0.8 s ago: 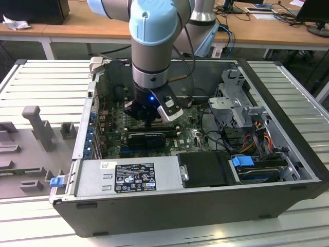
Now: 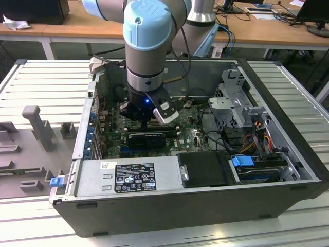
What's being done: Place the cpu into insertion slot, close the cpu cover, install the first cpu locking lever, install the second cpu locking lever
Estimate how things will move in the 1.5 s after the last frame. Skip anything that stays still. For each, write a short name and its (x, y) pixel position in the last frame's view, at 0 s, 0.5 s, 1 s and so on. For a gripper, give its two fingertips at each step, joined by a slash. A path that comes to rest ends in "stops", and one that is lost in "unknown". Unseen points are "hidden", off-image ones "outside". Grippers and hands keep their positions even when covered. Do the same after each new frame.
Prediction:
gripper: (144, 132)/(144, 132) (141, 131)/(141, 131) (140, 130)/(140, 131) (140, 126)/(140, 126)

